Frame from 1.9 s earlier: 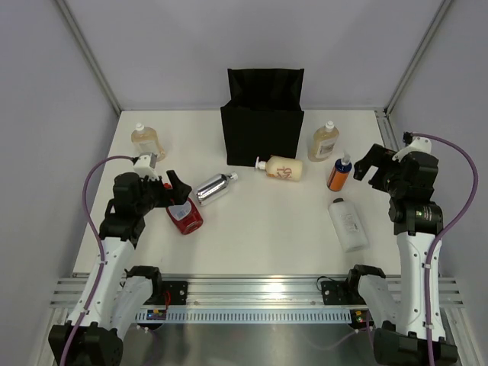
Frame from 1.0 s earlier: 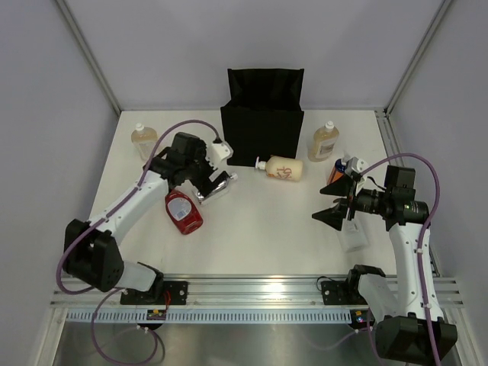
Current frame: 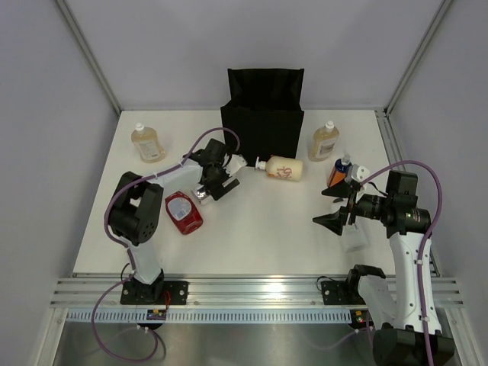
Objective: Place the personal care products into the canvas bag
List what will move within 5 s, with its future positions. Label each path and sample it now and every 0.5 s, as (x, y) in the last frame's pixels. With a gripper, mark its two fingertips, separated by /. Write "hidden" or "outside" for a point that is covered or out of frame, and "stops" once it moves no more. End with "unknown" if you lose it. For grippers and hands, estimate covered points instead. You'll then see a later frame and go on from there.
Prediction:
silver metallic bottle: (213, 186) (210, 177) (210, 154) (246, 65) (270, 87) (279, 102) (280, 112) hidden hidden hidden hidden
robot's left gripper: (206, 177)/(219, 195) (204, 179)/(216, 191) (203, 155)/(220, 166) (237, 59)/(256, 69) (263, 87)/(279, 93) (275, 107)/(290, 116) (271, 102)/(291, 111) (243, 69)/(268, 80) (182, 160)/(208, 163) (176, 197)/(200, 197) (173, 208)/(195, 205)
robot's right gripper: (313, 218)/(322, 192) (316, 218)/(325, 192) (316, 218)/(326, 192) (317, 217)/(326, 192) (317, 216)/(326, 192) (317, 216)/(326, 193) (318, 210)/(330, 190) (325, 190)/(341, 177) (346, 172)/(371, 173) (331, 171)/(354, 171) (335, 166)/(351, 167)

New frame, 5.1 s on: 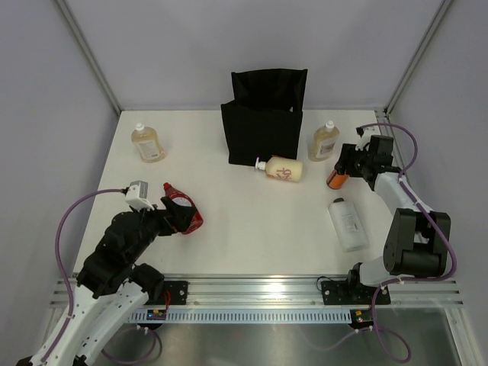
orange bottle with blue top: (342, 172) (341, 148) (294, 89) (281, 98) hidden hidden hidden hidden hidden hidden hidden
red squeeze bottle: (182, 210) (182, 210) (182, 210) (182, 210) (182, 210) (182, 210) (183, 208) (186, 197) (189, 203) (189, 209) (188, 210)
robot's left gripper: (173, 210)/(195, 207) (174, 212)/(194, 207) (177, 213)/(196, 205) (176, 220)/(195, 207) (170, 228)/(191, 212) (172, 221)/(195, 209) (171, 214)/(194, 203) (176, 204)/(198, 192) (179, 212)/(201, 200) (176, 216)/(199, 206) (167, 202)/(192, 195)
robot's right gripper: (336, 166)/(351, 167) (341, 139)/(354, 144) (291, 48)/(303, 49) (274, 114)/(286, 109) (267, 124)/(283, 111) (279, 100)/(296, 85) (296, 173)/(307, 156) (302, 189)/(310, 173) (305, 193)/(309, 175) (308, 199)/(310, 180) (310, 199)/(311, 180)

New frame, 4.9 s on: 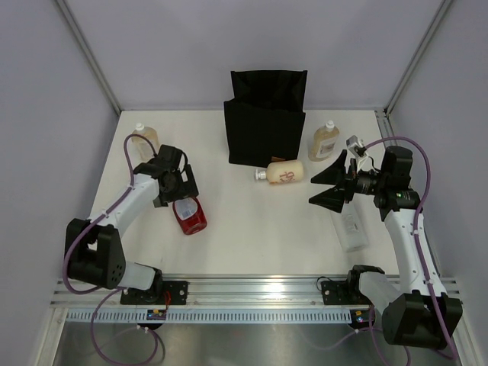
red squeeze bottle: (188, 210) (188, 210) (188, 210) (191, 209) (199, 208) (213, 207) (221, 212) (225, 217) (226, 215) (227, 213) (236, 210)
robot's left gripper: (168, 204)/(193, 196) (171, 202)/(195, 195) (176, 219)/(198, 206) (184, 228)/(205, 214) (186, 224)/(208, 216) (208, 217)/(225, 211) (216, 222)/(230, 215) (218, 228)/(231, 220) (221, 224)/(233, 215) (220, 220)/(230, 210) (218, 216)/(229, 205)
robot's right gripper: (310, 199)/(311, 180) (311, 199)/(313, 180) (312, 200)/(314, 182) (314, 198)/(317, 180) (318, 196)/(322, 179) (319, 195)/(323, 179) (283, 225)/(277, 197) (237, 226)/(230, 199) (229, 224)/(224, 201) (226, 220)/(223, 204) (228, 216)/(226, 201)

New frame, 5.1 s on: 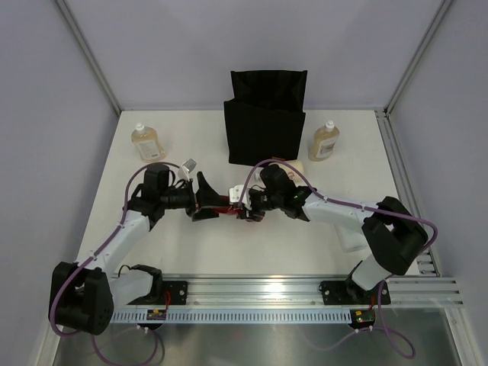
red squeeze bottle: (239, 209) (257, 212) (259, 186) (264, 135) (273, 92) hidden hidden hidden hidden hidden hidden
robot's left gripper: (219, 213)/(228, 203) (211, 204)/(225, 198) (196, 199)/(213, 200) (188, 201)/(207, 201) (177, 194)/(199, 192) (169, 196)/(192, 190) (154, 182)/(180, 172) (144, 156)/(169, 149) (142, 151)/(164, 140) (141, 151)/(159, 136) (137, 153)/(154, 138)
robot's right gripper: (237, 217)/(235, 203) (254, 220)/(254, 209) (257, 189)/(259, 182) (263, 73)/(267, 67) (270, 96)/(277, 91) (271, 93)/(287, 76) (294, 148)/(307, 123) (295, 209)/(301, 184) stops

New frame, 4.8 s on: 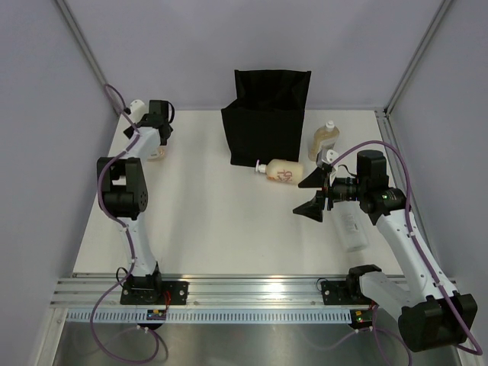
amber soap bottle with white cap: (149, 143) (149, 144) (148, 145) (151, 146) (172, 152) (190, 163) (194, 155) (210, 103) (250, 81) (253, 105) hidden
robot's left gripper: (140, 148)/(157, 133) (135, 155)/(152, 142) (130, 148)/(152, 139) (135, 140)/(151, 135) (162, 146)/(173, 139) (182, 161)/(191, 153) (183, 151)/(189, 141) (195, 104)/(198, 92) (238, 70)/(244, 59) (246, 99)/(263, 95) (230, 95)/(255, 95)
robot's right gripper: (293, 210)/(298, 185) (294, 209)/(299, 185) (294, 209)/(299, 184) (294, 208)/(299, 184) (297, 205)/(305, 181) (299, 205)/(308, 182) (302, 203)/(311, 180) (302, 202)/(312, 181) (303, 202)/(312, 180) (304, 200)/(314, 179) (319, 153)/(340, 153)

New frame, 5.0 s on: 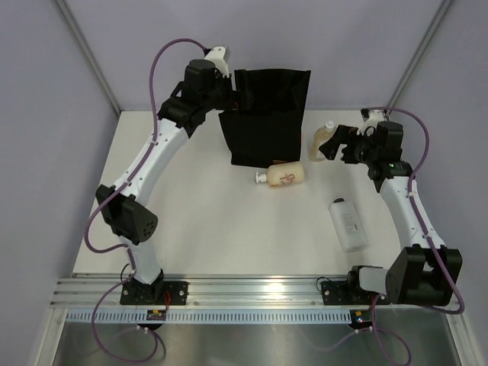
amber soap bottle with white cap: (324, 142) (325, 142) (327, 142) (332, 143) (342, 145) (341, 142) (339, 140) (347, 137) (301, 79) (263, 102) (262, 117)
robot's left gripper: (227, 95)/(253, 96) (176, 151)/(203, 155) (173, 187)/(197, 185) (172, 191)/(195, 188) (173, 194)/(196, 191) (174, 197)/(196, 194) (177, 197)/(199, 196) (178, 197)/(198, 197) (177, 194)/(196, 196) (182, 192)/(200, 193) (201, 201)/(220, 204)
robot's right gripper: (321, 148)/(342, 150) (322, 122)/(343, 133) (317, 134)/(338, 146) (324, 142)/(345, 154) (330, 142)/(352, 152) (330, 132)/(351, 139) (332, 132)/(346, 134) (352, 131)/(360, 140) (311, 72)/(317, 77) (255, 101)/(267, 98) (261, 104)/(279, 88)

